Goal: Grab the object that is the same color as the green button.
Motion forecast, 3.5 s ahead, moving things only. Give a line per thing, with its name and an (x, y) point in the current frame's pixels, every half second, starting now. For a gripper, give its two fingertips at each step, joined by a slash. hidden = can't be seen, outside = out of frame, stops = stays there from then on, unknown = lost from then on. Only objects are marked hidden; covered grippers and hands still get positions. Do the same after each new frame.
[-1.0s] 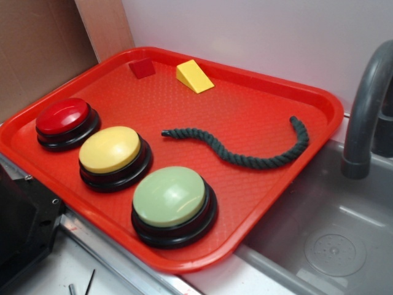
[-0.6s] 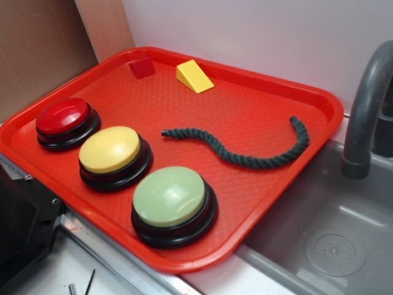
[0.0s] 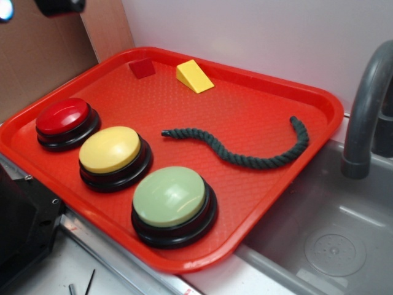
dark green rope: (246, 157) (246, 157) (246, 157) (247, 157) (254, 154) (244, 147) (196, 121) (161, 82)
robot's right gripper: (11, 21)/(70, 13) (112, 78)/(170, 64) (164, 128)/(214, 113) (200, 149)/(248, 135) (227, 146)/(249, 138) (219, 139)/(233, 136) (188, 66)/(202, 65) outside

